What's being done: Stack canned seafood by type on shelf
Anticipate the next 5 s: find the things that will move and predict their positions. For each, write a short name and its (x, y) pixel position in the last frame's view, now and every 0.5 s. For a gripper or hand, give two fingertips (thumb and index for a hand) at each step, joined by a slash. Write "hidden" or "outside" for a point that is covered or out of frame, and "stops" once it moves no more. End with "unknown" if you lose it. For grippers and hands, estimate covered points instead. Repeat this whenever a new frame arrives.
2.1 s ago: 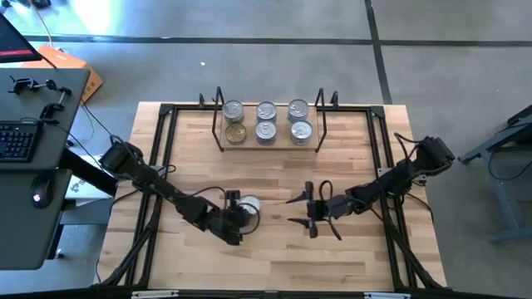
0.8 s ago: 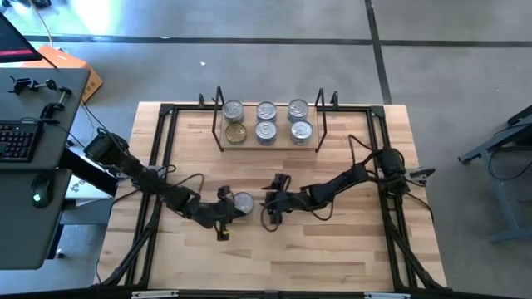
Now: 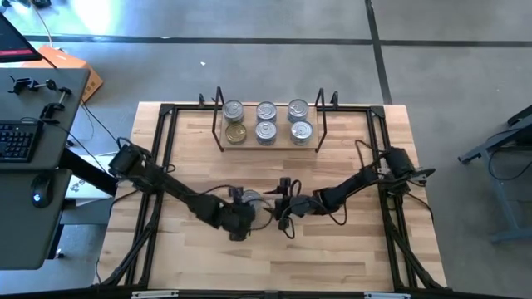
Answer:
silver seafood can: (251, 202) (247, 203) (243, 206) (236, 203) (237, 203) (241, 203) (243, 203) (249, 205) (248, 206) (245, 206) (241, 205)
robot's left gripper: (249, 212)/(249, 212) (247, 212)/(247, 212) (248, 210)/(248, 210) (240, 213)/(240, 213) (239, 210)/(239, 215) (242, 214)/(242, 214) (246, 210)/(246, 210) (250, 209)/(250, 209) (252, 205)/(252, 213) (254, 198)/(253, 209) (250, 200)/(250, 207)
robot's right gripper: (263, 208)/(263, 194) (264, 212)/(260, 200) (256, 209)/(252, 198) (255, 200)/(253, 187) (257, 214)/(256, 200) (260, 212)/(256, 200) (254, 210)/(250, 198) (253, 209)/(250, 197) (257, 204)/(257, 198) stops

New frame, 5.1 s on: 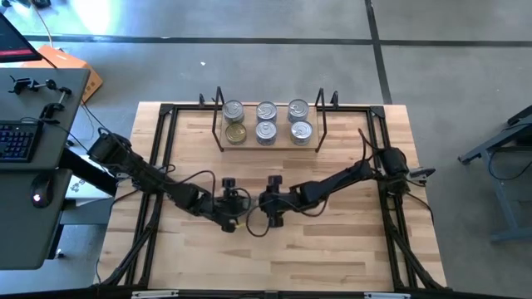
silver seafood can: (240, 204) (238, 202) (238, 203) (239, 198) (248, 190) (248, 186) (243, 165) (238, 145) (235, 132) stops
robot's left gripper: (247, 200)/(247, 207) (239, 197)/(240, 204) (234, 199)/(234, 207) (234, 187)/(235, 199) (244, 181)/(248, 195) (254, 182)/(254, 194) (246, 165)/(247, 171) (241, 138)/(241, 143) (238, 125)/(238, 131) (242, 127)/(241, 139) (245, 124)/(245, 138)
robot's right gripper: (260, 206)/(260, 195) (259, 207)/(258, 194) (243, 213)/(241, 198) (240, 206)/(241, 198) (252, 194)/(252, 188) (252, 194)/(252, 187) (261, 189)/(263, 177) (291, 184)/(295, 174) stops

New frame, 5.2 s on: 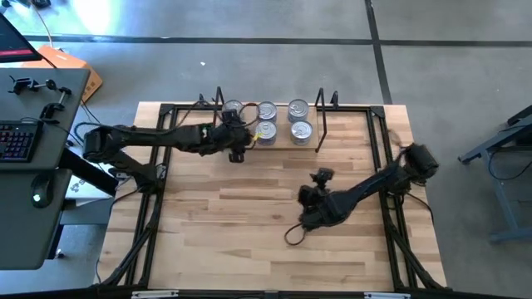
robot's left gripper: (246, 123)/(248, 138) (230, 138)/(232, 150) (222, 149)/(224, 158) (223, 154)/(224, 164) (213, 146)/(213, 155) (213, 161)/(213, 164) (213, 166)/(213, 166) (214, 173)/(214, 173) (212, 166)/(212, 167) stops
robot's right gripper: (304, 184)/(308, 174) (335, 187)/(339, 176) (336, 177)/(337, 169) (338, 174)/(338, 172) (335, 174)/(335, 174) stops

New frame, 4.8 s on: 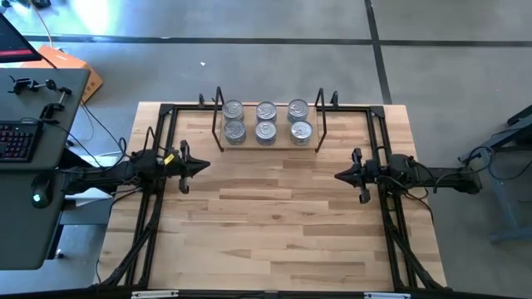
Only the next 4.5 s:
human hand: outside outside outside outside outside outside outside (11, 208)/(25, 193) (24, 196)/(36, 179) (24, 196)/(36, 179)

